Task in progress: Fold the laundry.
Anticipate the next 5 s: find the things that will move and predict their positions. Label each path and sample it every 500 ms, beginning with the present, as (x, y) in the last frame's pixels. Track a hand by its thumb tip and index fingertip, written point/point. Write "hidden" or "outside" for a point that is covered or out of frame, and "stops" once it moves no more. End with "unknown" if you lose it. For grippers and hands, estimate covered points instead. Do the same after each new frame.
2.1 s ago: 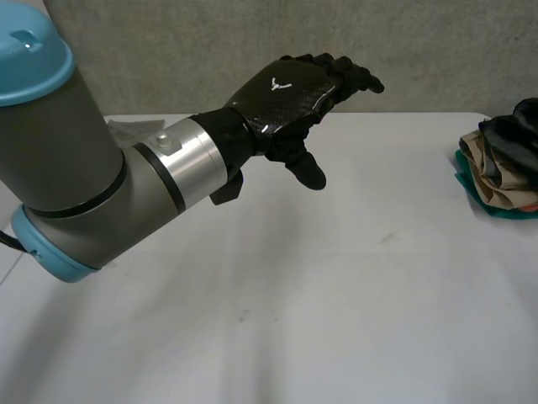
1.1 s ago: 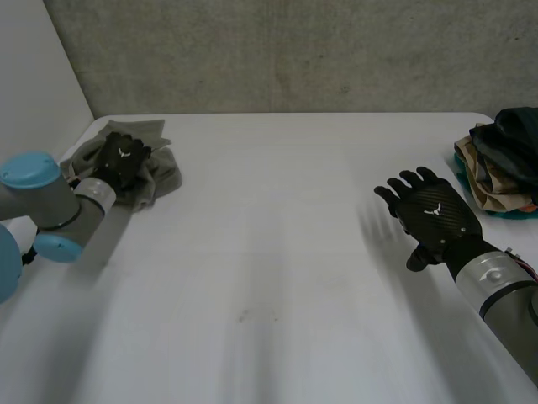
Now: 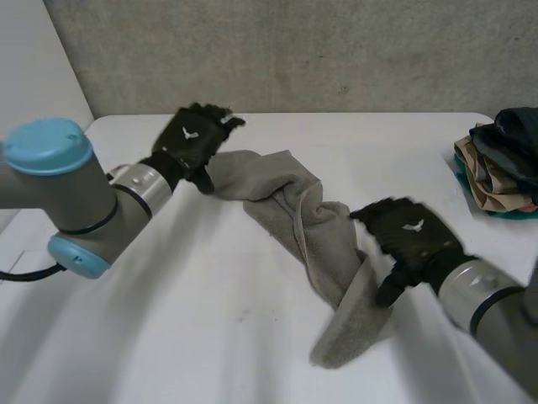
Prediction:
grey towel: (306, 241) (303, 236) (303, 229) (319, 209) (273, 74) (269, 149) (265, 224) (261, 213) (263, 195) (295, 177) (276, 78)
left robot hand: (208, 189)/(242, 122) (237, 204)/(264, 161) (263, 180)/(270, 157) (185, 192)/(203, 152) (145, 46)/(146, 10) (144, 144)/(156, 88) (144, 242)/(166, 165) (152, 216)/(174, 167) (111, 143)/(123, 115) (107, 134)/(121, 99) (100, 92)/(104, 62)
right robot hand: (382, 302)/(352, 215) (353, 327)/(322, 279) (367, 278)/(337, 225) (460, 171)/(445, 130) (447, 21)/(440, 4) (427, 123)/(414, 93) (406, 226)/(388, 182) (442, 182)/(423, 136) (502, 98)/(484, 52) (474, 114)/(461, 81) (465, 82)/(461, 56)

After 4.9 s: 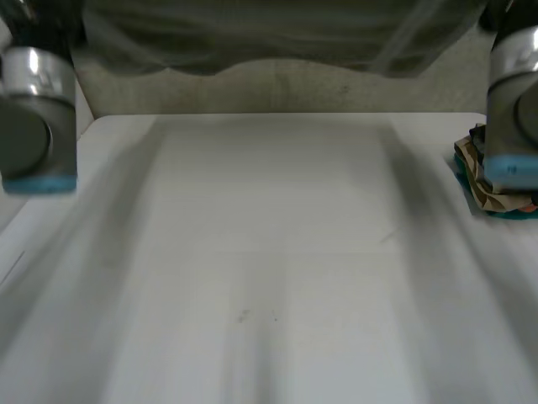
grey towel: (276, 29) (276, 218) (281, 259) (289, 226) (288, 234) (355, 250) (276, 247) (276, 250) (265, 245) (260, 247) (256, 250)
left robot hand: (80, 40)/(81, 13) (138, 244)/(150, 213) (148, 263)/(161, 238) (163, 194)/(176, 155) (152, 226)/(176, 154) (136, 219)/(158, 143) (129, 217)/(151, 137) (204, 210)/(235, 129) (174, 214)/(198, 132) (183, 213)/(208, 132) (202, 211)/(229, 131)
right robot hand: (486, 25)/(486, 3) (447, 240)/(428, 203) (463, 257)/(443, 224) (435, 213)/(425, 178) (443, 278)/(421, 219) outside (220, 254)/(198, 229) (340, 279)/(308, 215) (270, 243)/(253, 211) (269, 244)/(250, 205) (285, 255)/(260, 199)

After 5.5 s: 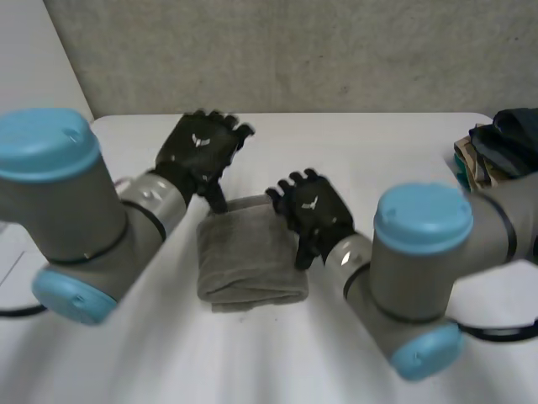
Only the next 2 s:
grey towel: (251, 253) (251, 253) (261, 226) (390, 175) (520, 125)
left robot hand: (220, 210)/(250, 130) (264, 210)/(315, 136) (261, 199)/(312, 123) (270, 196)/(322, 115) (279, 194)/(332, 108)
right robot hand: (301, 266)/(270, 192) (280, 310)/(249, 242) (289, 244)/(270, 206) outside outside

